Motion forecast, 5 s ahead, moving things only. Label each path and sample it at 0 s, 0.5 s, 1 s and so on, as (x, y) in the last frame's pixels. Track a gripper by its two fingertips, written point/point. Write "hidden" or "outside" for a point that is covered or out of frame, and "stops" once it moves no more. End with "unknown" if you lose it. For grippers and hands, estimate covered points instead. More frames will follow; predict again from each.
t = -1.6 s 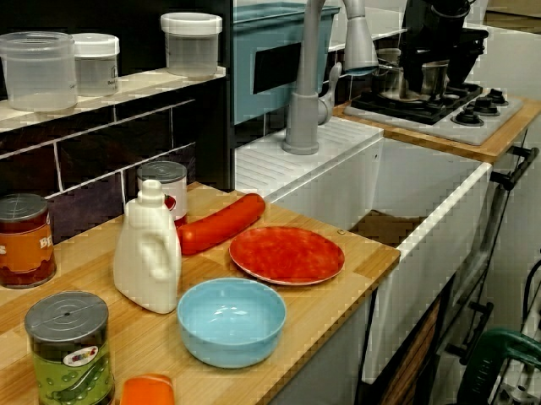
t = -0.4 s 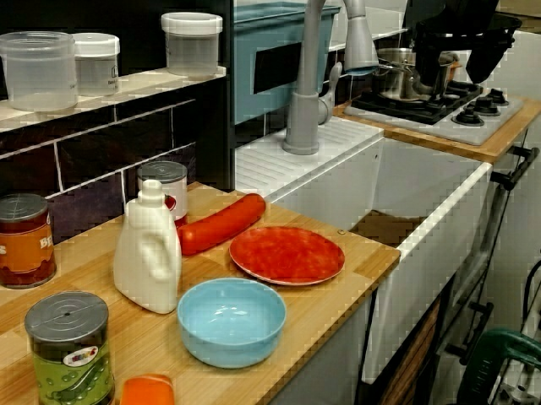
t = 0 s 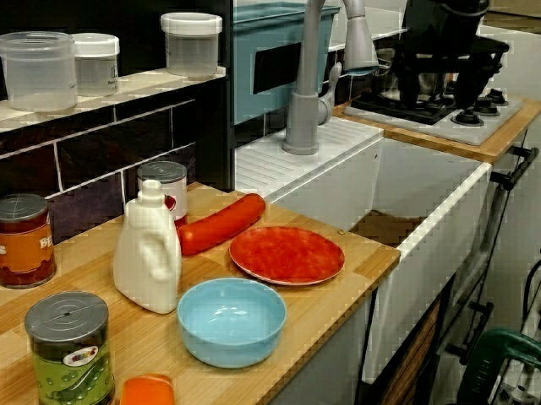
red toy sausage: (221, 226) (221, 226) (221, 226) (221, 226) (220, 226) (219, 226) (218, 226) (217, 226) (223, 227) (231, 229) (236, 229)
red plate: (287, 255) (287, 255) (287, 255) (287, 255) (287, 255) (287, 255) (287, 255) (287, 255) (290, 256) (295, 257) (301, 258)
black robot gripper: (409, 105)/(462, 107) (341, 130)/(395, 134) (274, 155)/(328, 161) (234, 165)/(288, 173) (220, 182)/(273, 191) (208, 202)/(261, 213) (201, 214)/(254, 226) (202, 214)/(254, 225) (208, 216)/(261, 226) (215, 219)/(270, 227) (225, 218)/(267, 224)

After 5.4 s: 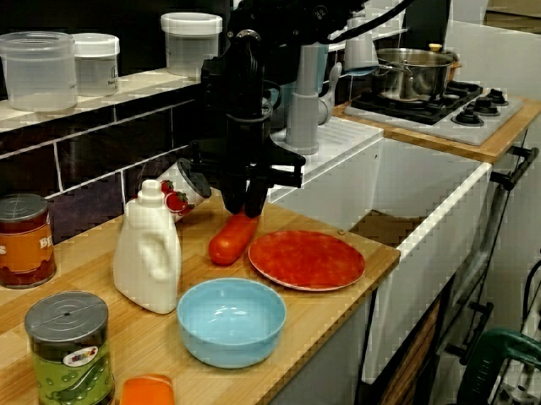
red toy sausage: (238, 229) (238, 229) (238, 229) (238, 229) (238, 230) (237, 231) (239, 232) (242, 223) (247, 206) (256, 185) (281, 150)
red plate: (307, 260) (307, 260) (307, 260) (307, 260) (303, 241) (299, 222) stops
red and white tomato can: (172, 195) (168, 200) (165, 206) (161, 212) (161, 213) (159, 215) (149, 221) (148, 221) (153, 218) (157, 216) (157, 216)
black robot gripper: (235, 213)/(252, 216) (230, 216)/(260, 220) (225, 219)/(267, 225) (221, 222)/(275, 229) (219, 227)/(274, 231) (218, 231)/(271, 232) (222, 232)/(266, 235) (226, 223)/(268, 226) (232, 206)/(274, 209) (241, 186)/(283, 188) (265, 153)/(306, 156)

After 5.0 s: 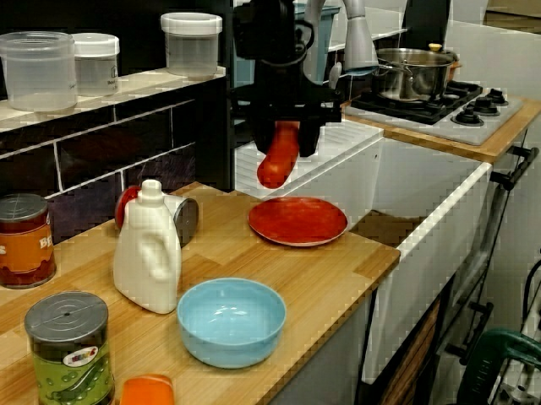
red toy sausage: (281, 150) (288, 167) (292, 182) (292, 193) (292, 204) stops
black robot gripper: (265, 153)/(306, 156) (273, 169)/(313, 173) (276, 181)/(317, 185) (271, 186)/(318, 189) (267, 192)/(320, 193) (260, 201)/(310, 195) (252, 210)/(300, 196) (243, 222)/(286, 203) (232, 236)/(269, 213) (227, 239)/(267, 218) (223, 237)/(262, 217)

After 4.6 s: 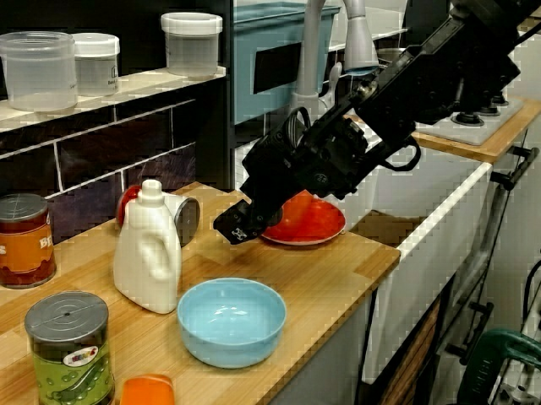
red and white tomato can: (158, 216) (158, 216) (158, 216) (158, 216) (158, 216) (157, 216) (157, 216) (150, 220) (143, 224) (130, 233) (115, 243)
white plastic jug: (148, 251) (148, 251) (148, 251) (148, 251) (148, 251) (148, 251) (148, 251) (148, 251) (148, 251) (148, 251) (146, 270)
black robot gripper: (227, 240)/(266, 219) (222, 236)/(261, 216) (217, 233)/(256, 214) (214, 224)/(253, 206) (213, 211)/(252, 194) (205, 204)/(239, 187) (191, 201)/(220, 186) (184, 216)/(208, 196) (176, 232)/(196, 207) (170, 232)/(187, 208) (153, 230)/(174, 210)

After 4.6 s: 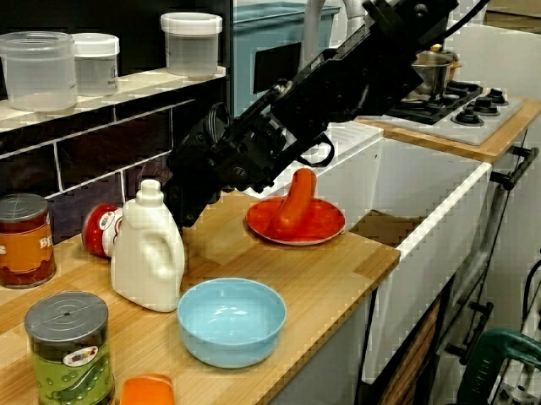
red and white tomato can: (126, 235) (112, 244) (99, 253) (86, 262) (77, 267) (69, 271) (64, 273) stops
white plastic jug: (148, 251) (145, 275) (142, 299) (139, 323) (137, 328) stops
light blue bowl: (232, 321) (237, 321) (242, 320) (247, 320) stops
orange toy food piece: (147, 393) (142, 394) (137, 396) (132, 397) stops
black robot gripper: (169, 230)/(186, 207) (148, 230)/(171, 211) (128, 230)/(157, 216) (107, 230)/(142, 220) (104, 237)/(142, 226) (104, 245)/(145, 231) (108, 249)/(150, 232) (118, 245)/(160, 224) (140, 233)/(184, 205) (161, 221)/(208, 187) (187, 218)/(234, 185)

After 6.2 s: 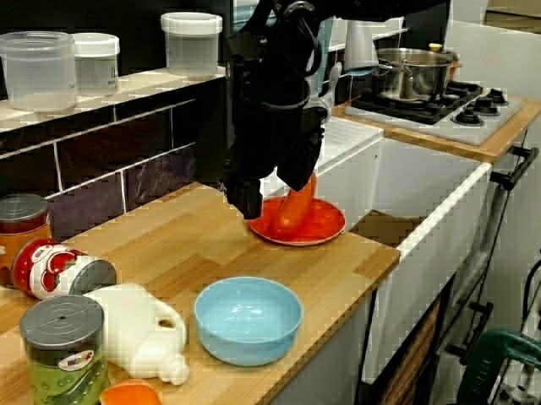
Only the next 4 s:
black robot gripper: (252, 218)/(298, 190) (256, 235)/(301, 206) (256, 247)/(301, 217) (253, 251)/(298, 221) (249, 256)/(294, 224) (245, 263)/(289, 230) (240, 271)/(284, 237) (236, 280)/(280, 244) (237, 285)/(281, 249)

